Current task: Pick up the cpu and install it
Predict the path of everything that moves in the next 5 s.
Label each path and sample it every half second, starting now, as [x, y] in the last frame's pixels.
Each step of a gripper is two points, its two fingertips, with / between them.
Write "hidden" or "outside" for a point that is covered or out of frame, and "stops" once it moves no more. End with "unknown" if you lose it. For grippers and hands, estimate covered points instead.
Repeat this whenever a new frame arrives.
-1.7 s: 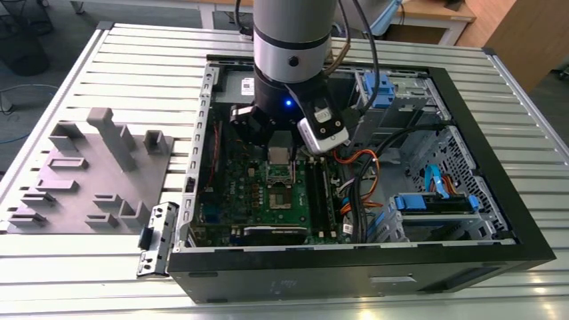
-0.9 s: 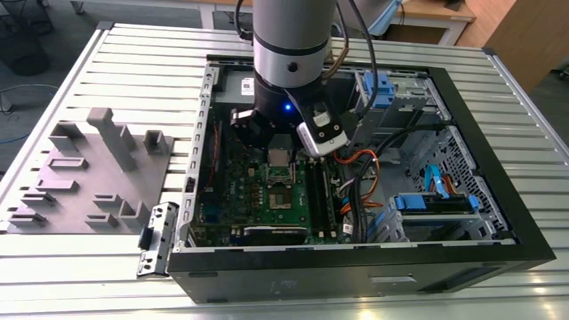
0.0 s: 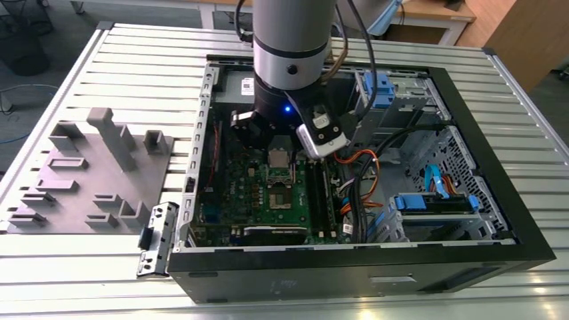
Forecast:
silver square CPU: [278, 158] [278, 159] [278, 160] [278, 161] [278, 164] [277, 167] [277, 173] [276, 176] stops
gripper: [294, 163]/[271, 163] [294, 164]/[271, 165] [294, 164]/[271, 165] [294, 164]/[271, 165] [293, 166]/[270, 167] [292, 172]/[270, 173] [292, 177]/[270, 178] stops

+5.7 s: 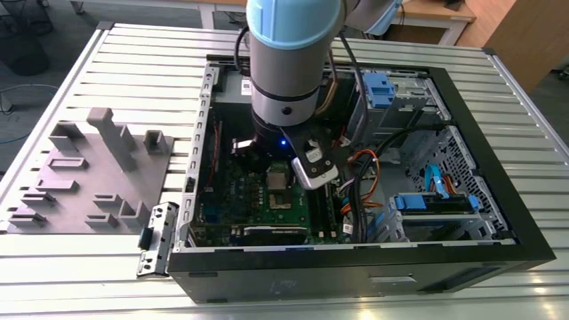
silver square CPU: [276, 180] [276, 184] [276, 188] [276, 191] [276, 192] [276, 192] [276, 192] [276, 192] stops
gripper: [292, 184]/[270, 185] [291, 188]/[270, 188] [291, 193]/[270, 193] [291, 196]/[270, 196] [291, 197]/[270, 197] stops

